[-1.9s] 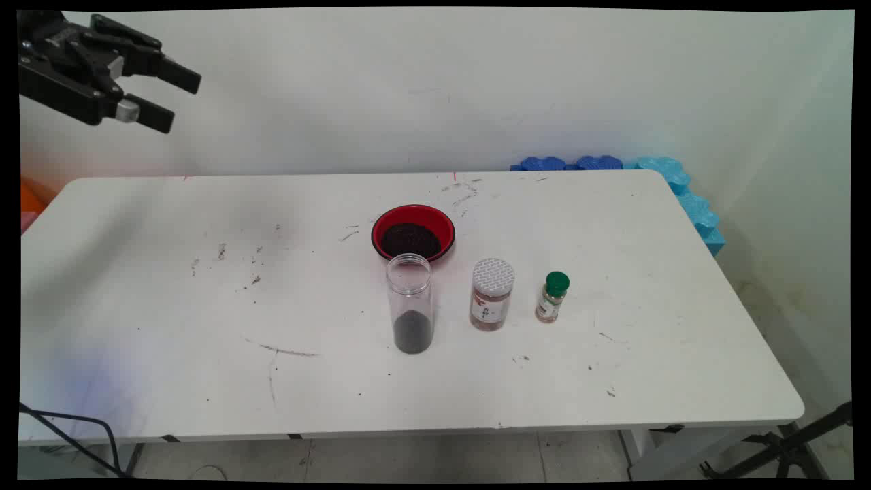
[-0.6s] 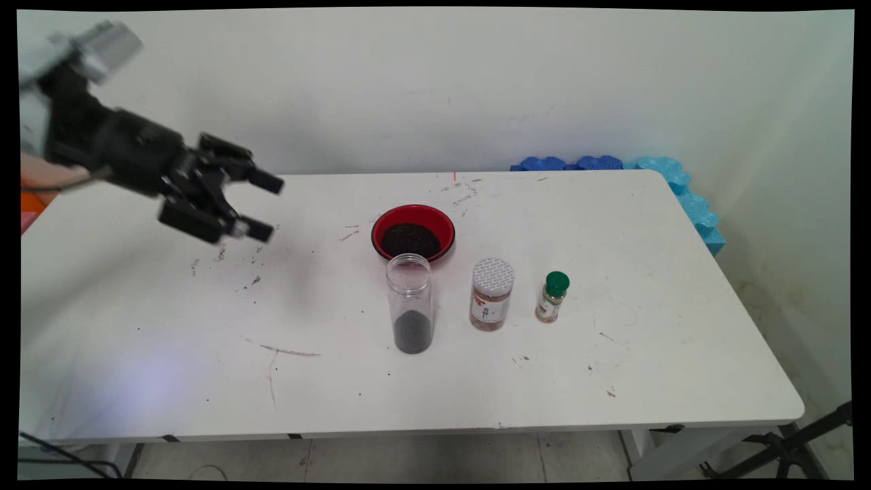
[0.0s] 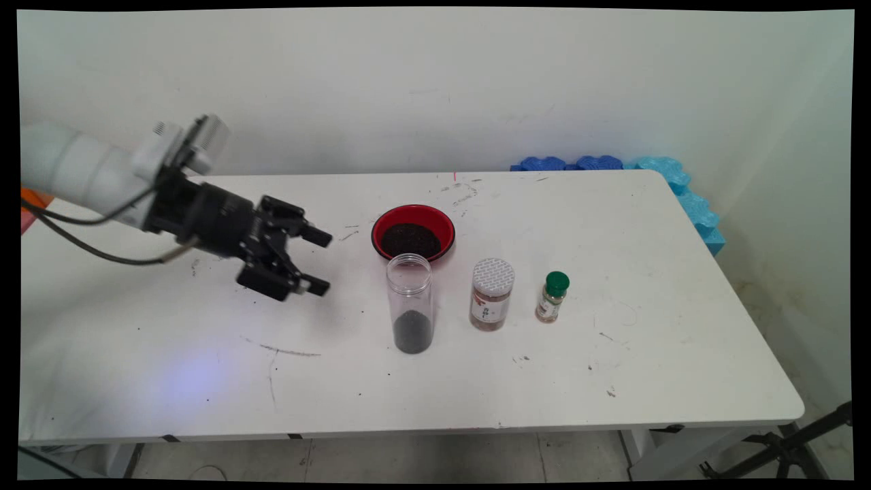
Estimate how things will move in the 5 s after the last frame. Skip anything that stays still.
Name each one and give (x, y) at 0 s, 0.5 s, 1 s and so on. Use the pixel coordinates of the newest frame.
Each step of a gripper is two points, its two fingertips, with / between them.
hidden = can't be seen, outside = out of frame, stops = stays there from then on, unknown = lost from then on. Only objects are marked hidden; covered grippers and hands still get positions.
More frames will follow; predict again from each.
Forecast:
clear jar with dark grains: (411, 304) (411, 304) (411, 304) (411, 304) (412, 304) (406, 283) (399, 260) (395, 242) (395, 231) (395, 220) (398, 219)
black two-finger gripper: (327, 289)/(329, 241) (364, 305)/(364, 257) (393, 316)/(392, 270) (407, 318)/(407, 271) (414, 314)/(414, 278) (407, 293)/(408, 258) (398, 270)/(400, 234) (395, 247)/(396, 216) (398, 226)/(397, 207) (402, 205)/(397, 199) (403, 197)/(396, 203)

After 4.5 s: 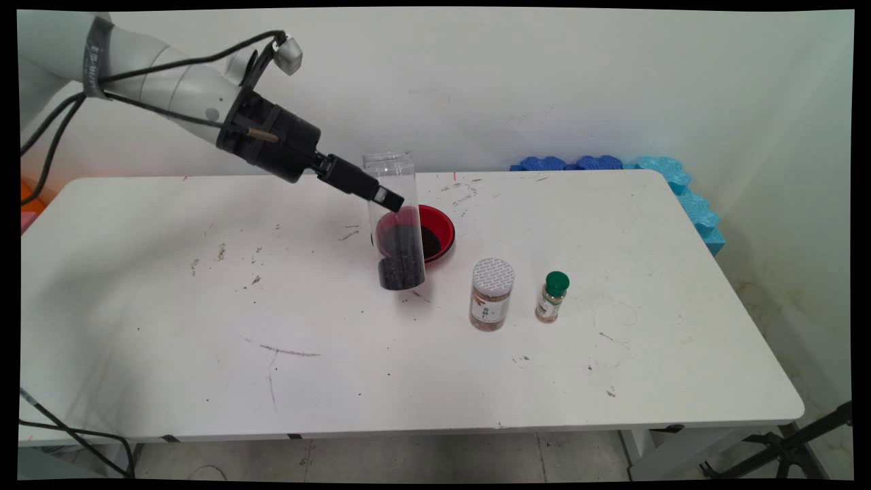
clear jar with dark grains: (395, 220) (398, 219) (401, 217) (405, 216) (413, 215) (421, 214) (430, 211) (437, 205) (441, 199) (445, 189) (448, 181)
black two-finger gripper: (401, 206)/(397, 199) (403, 198)/(396, 203) (405, 190)/(394, 207) (408, 184)/(394, 210) (417, 181)/(398, 212) (425, 176)/(404, 212) (432, 172)/(410, 211) (436, 169)/(415, 211) (438, 165)/(419, 208) (440, 160)/(423, 204) (440, 152)/(426, 197)

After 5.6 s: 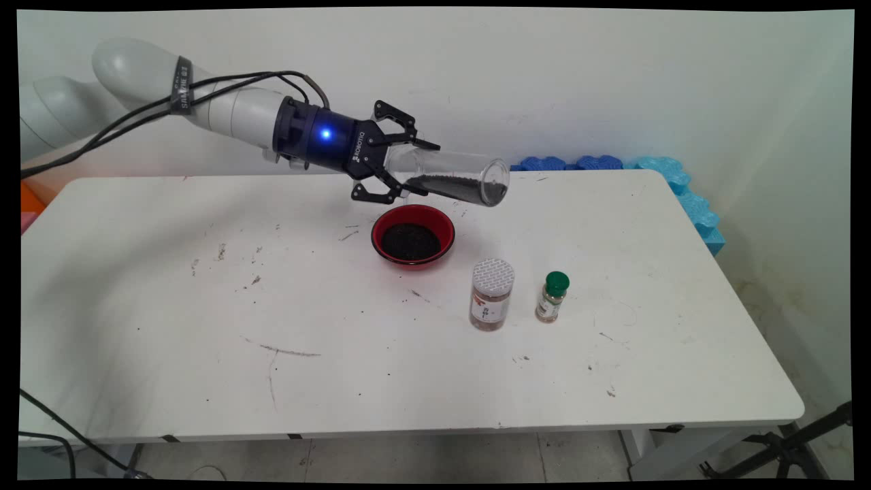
clear jar with dark grains: (448, 176) (452, 173) (456, 167) (459, 159) (458, 159) (456, 166) (451, 177) (445, 180) (443, 177) (440, 174) (437, 161)
black two-finger gripper: (440, 147)/(427, 193) (443, 145)/(433, 190) (447, 140)/(437, 186) (449, 135)/(440, 181) (449, 135)/(440, 181) (447, 141)/(438, 187) (445, 149)/(432, 192) (442, 150)/(427, 190) (442, 147)/(426, 182) (441, 143)/(425, 173) (440, 135)/(425, 154)

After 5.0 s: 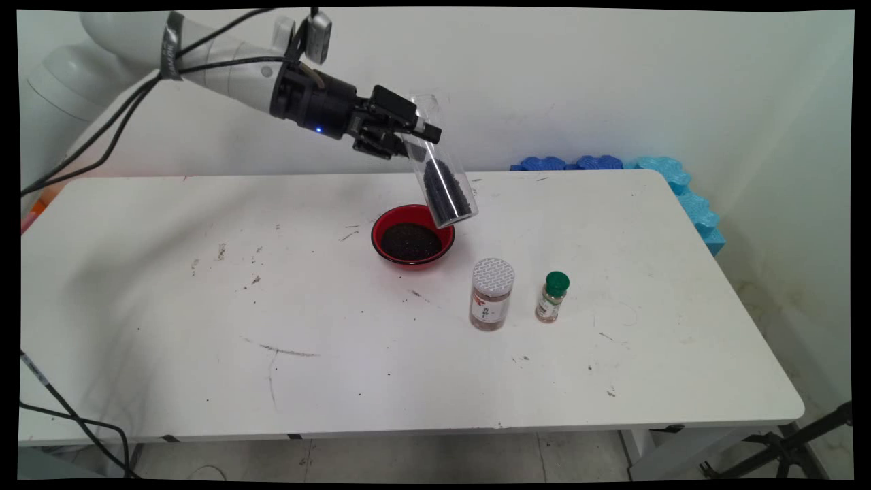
clear jar with dark grains: (437, 161) (428, 145) (417, 137) (405, 128) (400, 132) (396, 136) (391, 144) (391, 170) (393, 196) (396, 227) (403, 259)
black two-finger gripper: (440, 135)/(425, 154) (432, 126)/(421, 133) (419, 125)/(413, 119) (406, 124)/(405, 104) (402, 131)/(402, 107) (398, 138)/(399, 111) (394, 148)/(396, 120) (393, 174)/(395, 144) (397, 202)/(396, 171) (400, 233)/(397, 201) (406, 267)/(404, 231)

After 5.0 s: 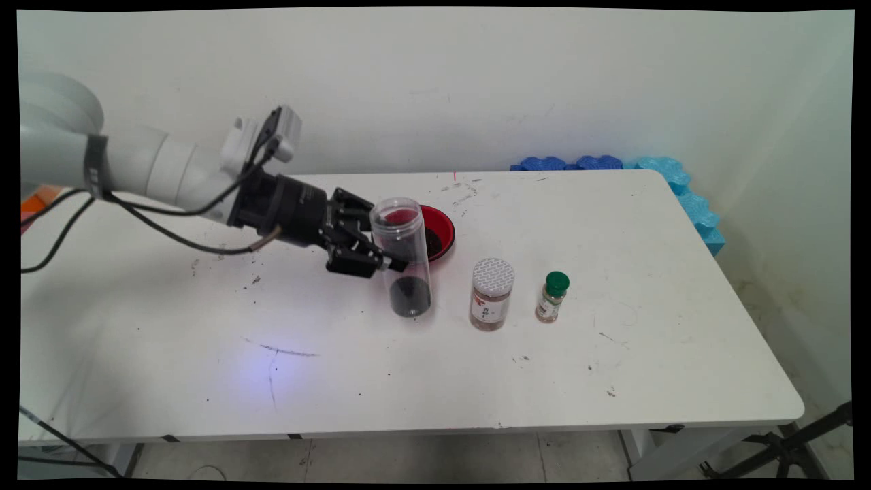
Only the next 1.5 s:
clear jar with dark grains: (403, 259) (409, 279) (414, 290) (416, 297)
black two-finger gripper: (406, 267)/(404, 231) (413, 285)/(411, 249) (418, 295)/(414, 260) (421, 302)/(416, 267)

